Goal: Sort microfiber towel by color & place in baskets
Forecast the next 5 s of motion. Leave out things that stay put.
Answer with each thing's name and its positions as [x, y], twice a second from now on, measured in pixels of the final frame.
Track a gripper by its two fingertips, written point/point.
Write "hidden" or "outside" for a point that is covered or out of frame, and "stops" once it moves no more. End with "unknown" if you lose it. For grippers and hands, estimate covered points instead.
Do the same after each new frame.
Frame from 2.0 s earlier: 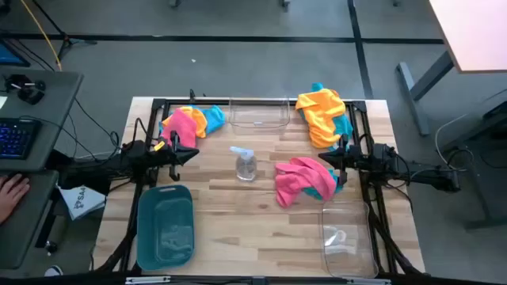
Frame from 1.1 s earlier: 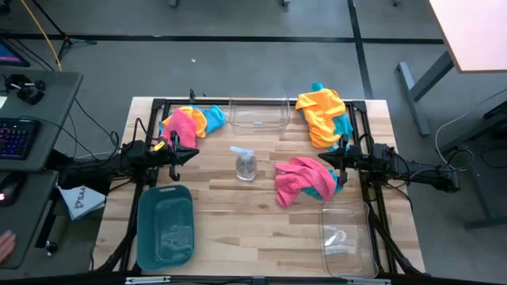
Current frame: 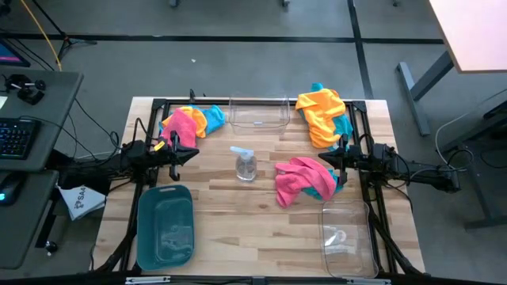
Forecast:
orange microfiber towel: [321, 116] [321, 116] [321, 116] [321, 116] [321, 116] [321, 116] [321, 116] [321, 117] [320, 118] [325, 126] [355, 167]
robot's right gripper: [318, 155]/[318, 155] [318, 155]/[318, 155] [318, 155]/[318, 155] [318, 155]/[318, 155] [361, 124]/[361, 124] [319, 112]/[319, 112] [314, 121]/[317, 121] [311, 125]/[321, 123] [314, 127]/[315, 126] [319, 103]/[319, 103] [359, 146]/[359, 146]

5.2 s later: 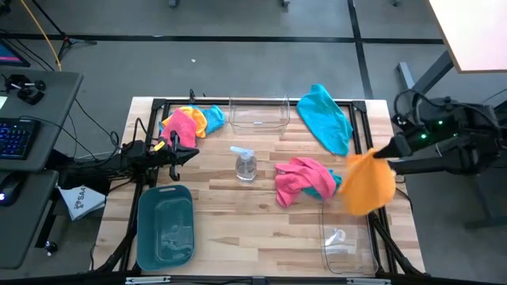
orange microfiber towel: [368, 183] [320, 192] [352, 227] [354, 233] [349, 232] stops
robot's left gripper: [199, 152]/[199, 152] [199, 152]/[199, 152] [199, 152]/[199, 152] [199, 152]/[199, 152] [199, 152]/[199, 152] [199, 152]/[199, 152] [199, 152]/[199, 152] [185, 132]/[185, 132] [211, 118]/[212, 119] [211, 104]/[215, 106] [196, 105]/[200, 107]
robot's right gripper: [371, 158]/[371, 158] [350, 188]/[350, 188] [366, 228]/[366, 228] [357, 222]/[357, 222] [349, 234]/[349, 234] [342, 235]/[348, 227] [298, 144]/[308, 137] [279, 128]/[286, 124] [276, 120]/[283, 116] [278, 117]/[285, 113] [280, 116]/[287, 112]

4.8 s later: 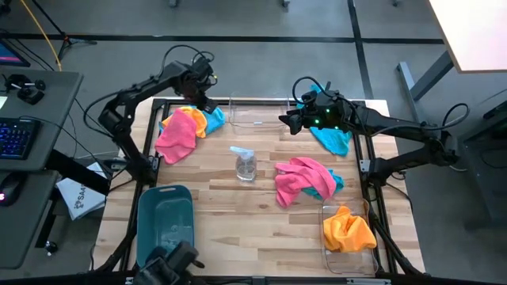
orange microfiber towel: [189, 120] [189, 120] [189, 120] [189, 120] [189, 120] [190, 121] [190, 122] [190, 122] [188, 107] [211, 91] [256, 98]
pink microfiber towel: [177, 137] [177, 137] [177, 137] [177, 137] [177, 137] [177, 137] [177, 137] [177, 137] [182, 135] [188, 140] [190, 145]
robot's left gripper: [199, 106]/[203, 109] [194, 107]/[198, 110] [189, 108]/[194, 111] [189, 109]/[194, 112] [190, 109]/[194, 112] [189, 110]/[194, 112] [189, 115]/[194, 117] [193, 115]/[193, 115] [192, 86]/[192, 86] [201, 48]/[201, 48] [253, 64]/[253, 64]
robot's right gripper: [279, 117]/[286, 113] [280, 115]/[288, 112] [280, 114]/[289, 110] [280, 114]/[289, 111] [280, 114]/[289, 111] [280, 114]/[289, 111] [281, 113]/[290, 109] [281, 112]/[290, 109] [278, 104]/[285, 100] [273, 96]/[278, 90] [269, 111]/[275, 98]

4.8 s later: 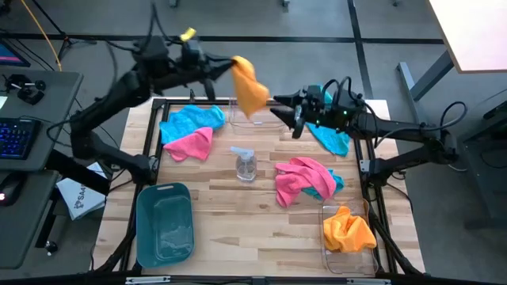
orange microfiber towel: [249, 88] [266, 112] [271, 112] [276, 112] [307, 173] [337, 233] [355, 230] [349, 232] [346, 234] [345, 238] [344, 240]
robot's left gripper: [237, 60]/[237, 60] [263, 67]/[263, 67] [275, 78]/[275, 78] [267, 82]/[267, 86] [228, 94]/[230, 101] [228, 89]/[230, 95] [229, 83]/[230, 90] [228, 86]/[230, 92] stops
robot's right gripper: [270, 109]/[273, 98] [272, 108]/[280, 95] [261, 116]/[267, 103] [274, 105]/[274, 104] [314, 141]/[314, 141] [335, 220]/[335, 220] [359, 213]/[359, 213] [356, 202]/[356, 202] [354, 235]/[354, 235] [345, 233]/[345, 233] [336, 240]/[336, 240]

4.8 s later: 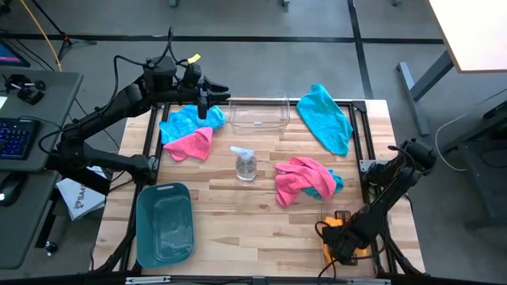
pink microfiber towel: [302, 180] [302, 180] [302, 180] [302, 180] [302, 180] [302, 180] [301, 179] [297, 171] [276, 129] [244, 100] [242, 108]
robot's left gripper: [228, 90]/[230, 95] [228, 90]/[230, 95] [228, 89]/[230, 95] [228, 90]/[229, 95] [226, 88]/[226, 94] [222, 112]/[223, 117] [223, 120]/[223, 126] [220, 110]/[220, 116] [211, 94]/[210, 101] [210, 104]/[209, 111] [209, 105]/[208, 112]
robot's right gripper: [339, 242]/[339, 242] [337, 241]/[337, 241] [346, 250]/[346, 238] [345, 250]/[343, 236] [323, 218]/[323, 216] [316, 177]/[320, 170] [316, 184]/[324, 176] [310, 163]/[311, 162] [272, 88]/[272, 88] [255, 74]/[255, 74] [261, 89]/[261, 89]

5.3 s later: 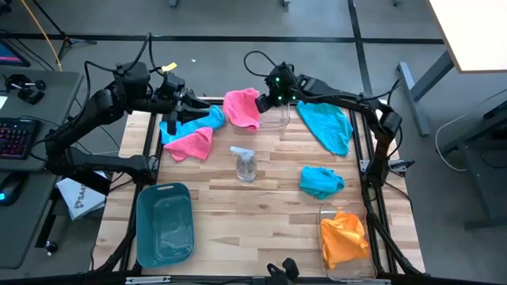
pink microfiber towel: [242, 108] [242, 108] [242, 108] [242, 108] [257, 107] [266, 107] [264, 105] [257, 110] [256, 116] stops
robot's left gripper: [209, 107]/[208, 113] [209, 104]/[209, 110] [209, 105]/[209, 110] [209, 105]/[209, 110] [208, 102]/[209, 108] [207, 96]/[209, 101] [207, 95]/[209, 101] [207, 95]/[209, 101] [207, 95]/[209, 101] [208, 96]/[210, 101] [213, 102]/[215, 107]
robot's right gripper: [257, 104]/[262, 102] [247, 106]/[256, 101] [250, 108]/[260, 103] [252, 105]/[253, 105] [266, 77]/[266, 77] [265, 103]/[265, 103] [273, 73]/[273, 73] [258, 103]/[258, 103] [267, 97]/[267, 97] [258, 115]/[258, 115] [256, 116]/[265, 112]

